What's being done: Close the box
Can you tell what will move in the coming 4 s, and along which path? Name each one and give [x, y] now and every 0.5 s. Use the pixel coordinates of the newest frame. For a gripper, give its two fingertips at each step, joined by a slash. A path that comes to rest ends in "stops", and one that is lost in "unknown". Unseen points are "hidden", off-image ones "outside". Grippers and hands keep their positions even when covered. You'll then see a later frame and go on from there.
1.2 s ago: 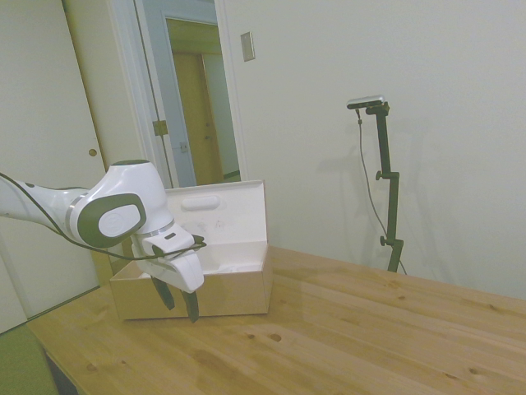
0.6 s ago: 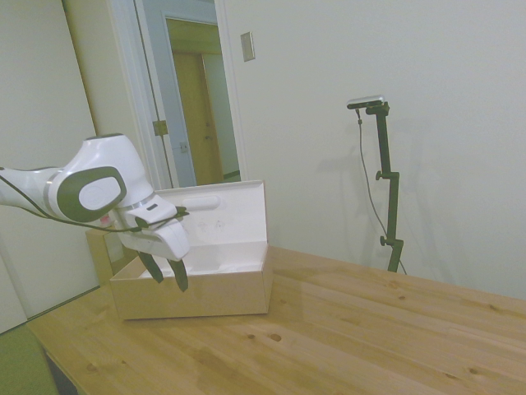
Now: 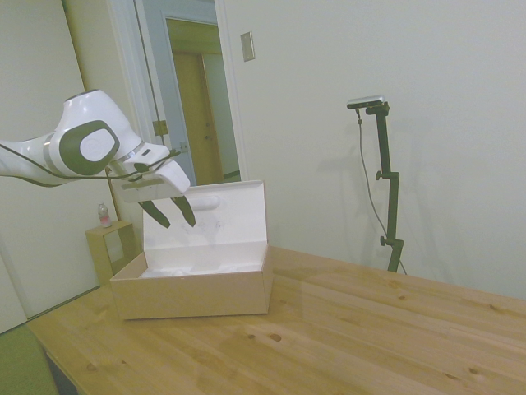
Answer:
cardboard box with hinged lid: [197, 253] [197, 253] [197, 253] [197, 253] [197, 253] [198, 254] [196, 254] [194, 262] [193, 275]
gripper: [193, 222]/[169, 224] [195, 191]/[172, 197] [190, 176]/[168, 185] [187, 175]/[166, 184] [195, 170]/[175, 178] [212, 180]/[192, 188] [201, 183]/[180, 188] [164, 215]/[143, 215] [132, 233]/[112, 229]

